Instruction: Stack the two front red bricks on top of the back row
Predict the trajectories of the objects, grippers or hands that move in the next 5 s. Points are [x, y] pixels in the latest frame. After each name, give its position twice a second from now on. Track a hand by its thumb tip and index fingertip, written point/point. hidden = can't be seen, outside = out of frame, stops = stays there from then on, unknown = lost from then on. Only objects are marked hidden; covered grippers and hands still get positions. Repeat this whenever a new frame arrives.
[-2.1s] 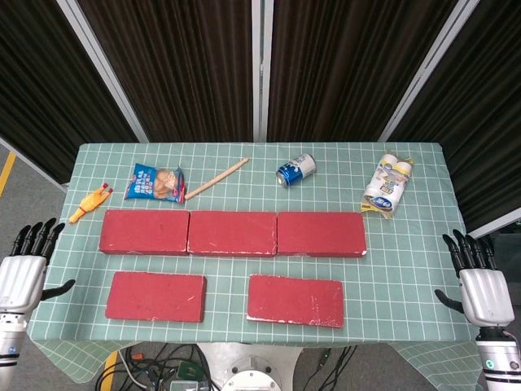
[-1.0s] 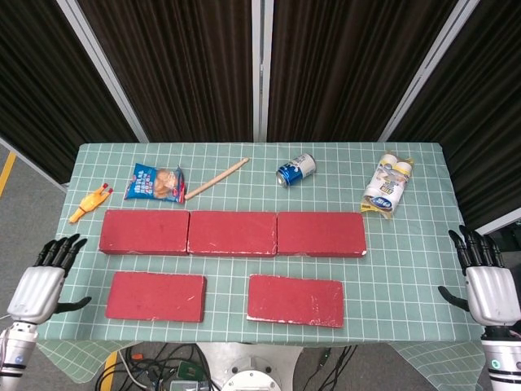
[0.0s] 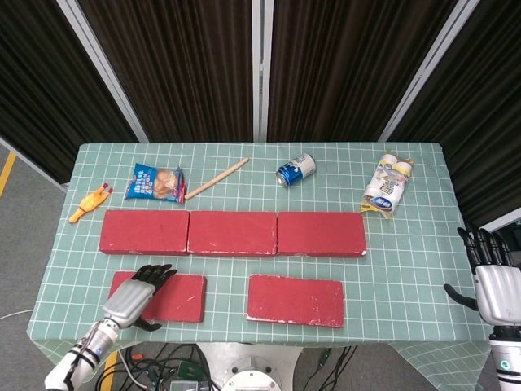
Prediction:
red brick: [156, 296] [157, 295] [157, 293] [158, 293] [161, 289] [160, 260] [163, 228] [169, 222] [171, 227] stops
left robot hand: [160, 326]/[176, 270] [167, 321]/[182, 268] [169, 319]/[182, 266] [168, 319]/[181, 265] [167, 315]/[183, 259] [166, 286]/[182, 230] [169, 253]/[186, 198] [176, 245]/[193, 194] [177, 248]/[196, 200] [180, 249]/[198, 201] [182, 248]/[199, 200]
right robot hand: [444, 285]/[458, 228] [447, 286]/[461, 229] [448, 286]/[463, 229] [448, 286]/[464, 230] [449, 286]/[466, 230] [454, 284]/[474, 229] [460, 283]/[481, 227] stops

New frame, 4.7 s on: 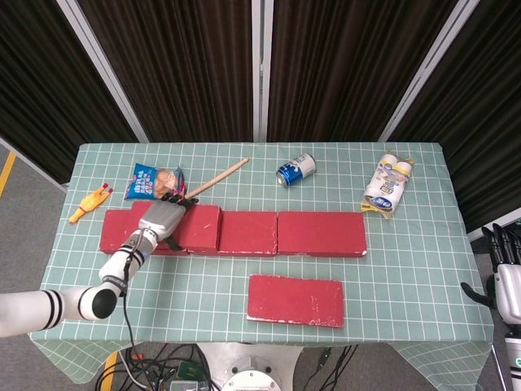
left robot hand: [181, 248]/[199, 200] [183, 248]/[200, 200] [184, 248]/[201, 200] [185, 248]/[201, 200] [183, 249]/[201, 201] [183, 250]/[201, 201] [178, 248]/[194, 197] [139, 252]/[144, 195] [83, 270]/[77, 208] [69, 287]/[61, 225] [63, 290]/[55, 229]
right robot hand: [461, 283]/[482, 227] [461, 283]/[482, 228] [462, 283]/[482, 227] [462, 283]/[483, 228] [462, 284]/[482, 228] [460, 284]/[479, 229] [453, 286]/[468, 229] [416, 297]/[418, 238] [356, 319]/[338, 263] [325, 331]/[302, 278] [316, 327]/[295, 275]

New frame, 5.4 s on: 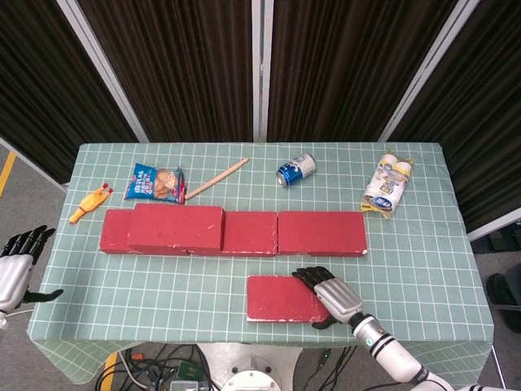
red brick with chipped edges: [294, 300] [295, 296] [291, 259] [283, 229] [275, 227] [269, 227] [268, 227] [266, 228] stops
left robot hand: [63, 291]/[55, 230] [64, 292]/[56, 231] [64, 285]/[52, 223] [60, 281]/[44, 221] [62, 282]/[45, 223] [65, 283]/[49, 224] [64, 284]/[48, 226] [64, 285]/[48, 227] stops
right robot hand: [313, 325]/[292, 274] [313, 322]/[294, 269] [315, 284]/[292, 230] [306, 251]/[282, 200] [294, 249]/[273, 199] [289, 248]/[267, 199] [287, 248]/[265, 199] [286, 248]/[263, 200] stops

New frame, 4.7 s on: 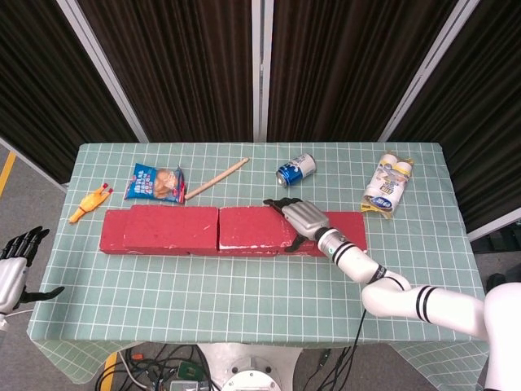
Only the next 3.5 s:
right robot hand: [285, 250]/[264, 201] [283, 252]/[262, 204] [282, 251]/[261, 203] [282, 251]/[261, 203] [282, 251]/[262, 202] [323, 249]/[308, 195] [383, 262]/[378, 206] [426, 285]/[432, 230]

